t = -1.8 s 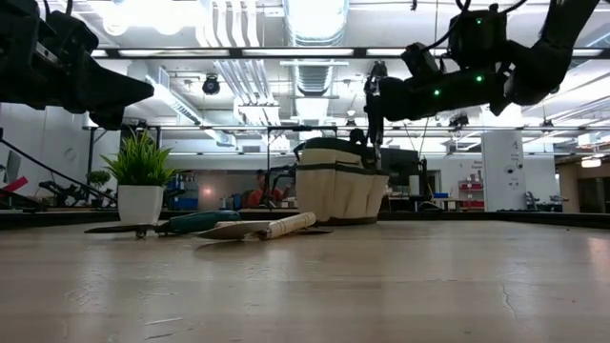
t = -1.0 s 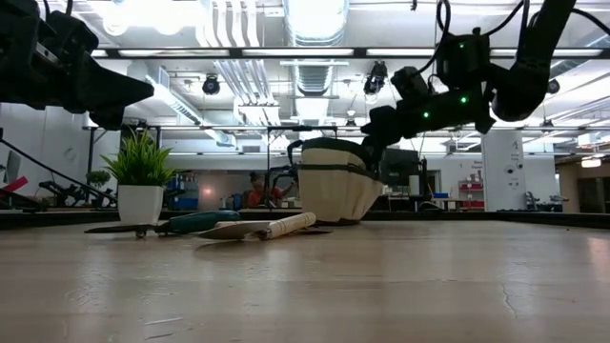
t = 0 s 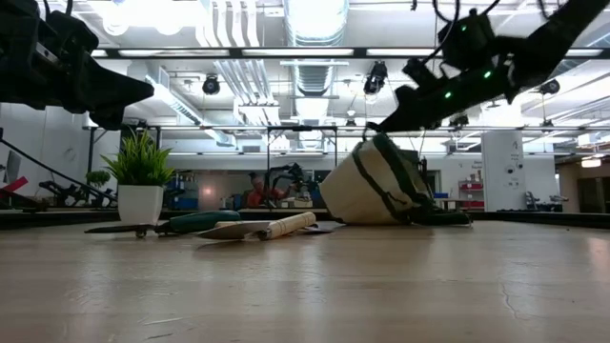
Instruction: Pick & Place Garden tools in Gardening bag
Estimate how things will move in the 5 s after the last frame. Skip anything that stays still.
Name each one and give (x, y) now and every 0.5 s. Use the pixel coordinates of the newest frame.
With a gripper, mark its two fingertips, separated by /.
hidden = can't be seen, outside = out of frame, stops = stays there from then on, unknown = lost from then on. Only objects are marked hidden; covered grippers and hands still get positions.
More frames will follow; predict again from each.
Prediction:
beige canvas gardening bag: (374, 183) (375, 184) (377, 185) (375, 186) (371, 186) (368, 187) (368, 187) (366, 186) (354, 172) (343, 165) (327, 166)
green pruning shears with strap: (437, 216) (438, 217) (439, 218) (438, 218) (437, 218) (436, 218) (436, 218) (436, 218) (436, 208) (408, 208) (431, 222)
robot's right gripper: (375, 130)/(375, 130) (420, 145)/(422, 144) (433, 201)/(429, 193) (418, 217)/(414, 207) (396, 175)/(396, 175) (398, 164)/(398, 164) (404, 208)/(397, 197) (395, 218)/(392, 210) (387, 187)/(387, 187) (353, 123)/(353, 123) (333, 146)/(333, 146)

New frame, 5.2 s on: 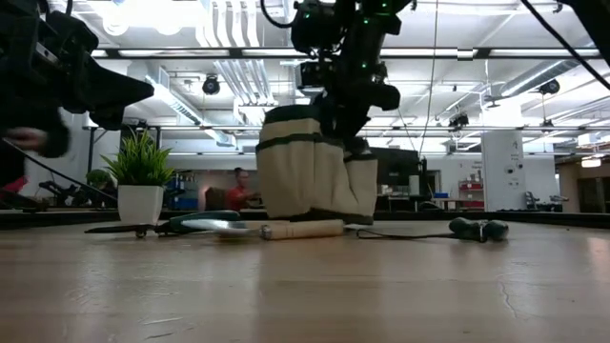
beige canvas gardening bag: (315, 167) (303, 168) (314, 168) stops
green pruning shears with strap: (478, 230) (478, 230) (478, 230) (478, 230) (478, 230) (478, 230) (478, 230) (476, 229) (451, 225) (377, 203) (302, 149)
wide wooden-handled trowel: (265, 229) (277, 228) (277, 229) (277, 229) (277, 229) (277, 229) (277, 229) (278, 229) (278, 228) (276, 228) (267, 229)
robot's right gripper: (331, 156)/(331, 156) (321, 138)/(320, 138) (345, 141)/(342, 142) (356, 105)/(349, 112) (376, 162)/(365, 169) (376, 219)/(367, 219) (383, 254)/(376, 251) (361, 242)/(361, 242) (340, 195)/(340, 195) (296, 86)/(296, 86) outside

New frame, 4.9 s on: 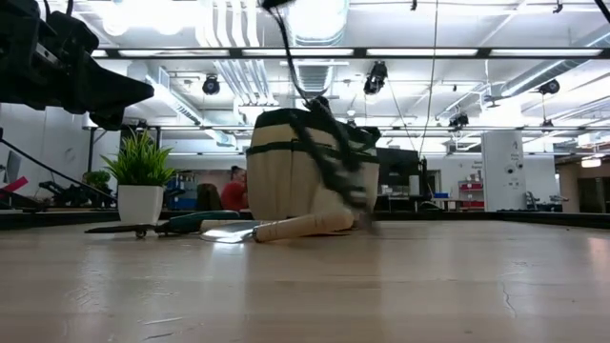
green pruning shears with strap: (331, 171) (229, 84) (279, 85) (267, 91) (266, 90) (268, 86) (269, 80) (281, 74) (276, 95) stops
wide wooden-handled trowel: (275, 228) (241, 232) stops
robot's right gripper: (267, 7)/(266, 7) outside outside outside outside outside outside outside outside stops

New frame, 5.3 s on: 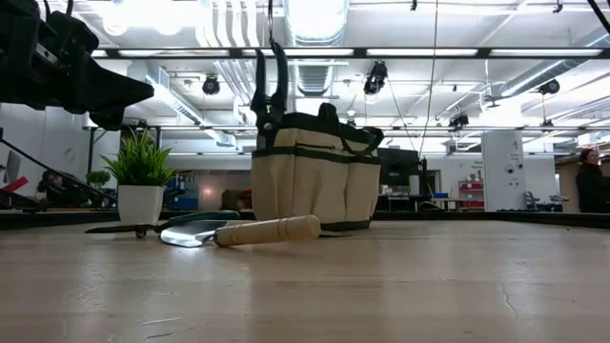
beige canvas gardening bag: (316, 171) (316, 172) (316, 172) (316, 172) (316, 172) (316, 172) (316, 172) (316, 172) (333, 174) (345, 175) (352, 173)
green pruning shears with strap: (270, 99) (267, 119) (265, 138) (264, 142) (264, 142) (264, 142) (264, 142) (264, 142) (272, 148) (277, 153) (277, 155)
robot's right gripper: outside (261, 2)/(261, 2) (267, 44)/(267, 44) (317, 81)/(316, 82) (348, 137)/(347, 138) (355, 145)/(352, 146) (348, 137)/(343, 138) (350, 160)/(348, 160) (375, 169)/(375, 169) (395, 147)/(395, 147) (399, 134)/(399, 135)

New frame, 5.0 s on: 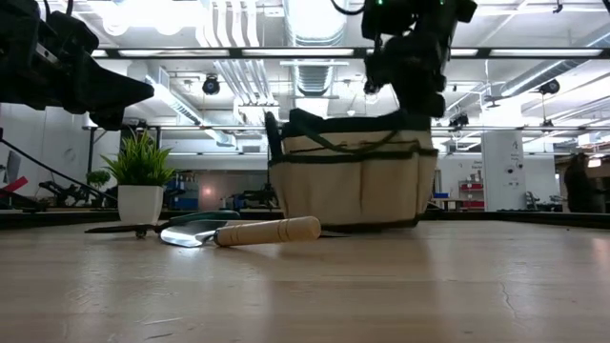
beige canvas gardening bag: (353, 173) (338, 168) (312, 168) (311, 173) stops
wide wooden-handled trowel: (241, 232) (241, 232) (241, 232) (241, 232) (241, 232) (241, 232) (241, 232) (241, 232) (241, 232) (236, 232) (221, 232)
robot's right gripper: (401, 138)/(401, 138) (389, 137)/(389, 137) (363, 135)/(363, 135) (358, 125)/(360, 130) (318, 28)/(316, 41) (285, 40)/(284, 44) (325, 42)/(324, 43) (265, 124)/(269, 140) (202, 198)/(220, 205) (194, 210)/(213, 219) (193, 213)/(204, 220)

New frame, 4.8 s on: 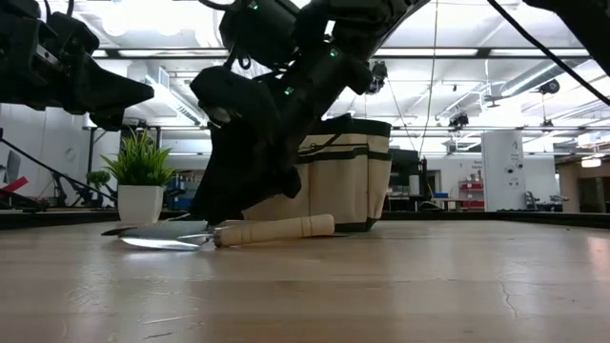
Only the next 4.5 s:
wide wooden-handled trowel: (227, 232) (212, 231) (206, 234) (203, 236) (205, 236) (201, 236) (198, 235) (190, 207) (233, 77) (309, 59)
robot's right gripper: (195, 211)/(208, 219) (184, 241)/(194, 246) (185, 226)/(185, 226) (209, 199)/(208, 199) (278, 220)/(260, 208) (235, 209)/(203, 180) (216, 252)/(193, 226) (187, 236)/(187, 235) (190, 9)/(190, 9) outside

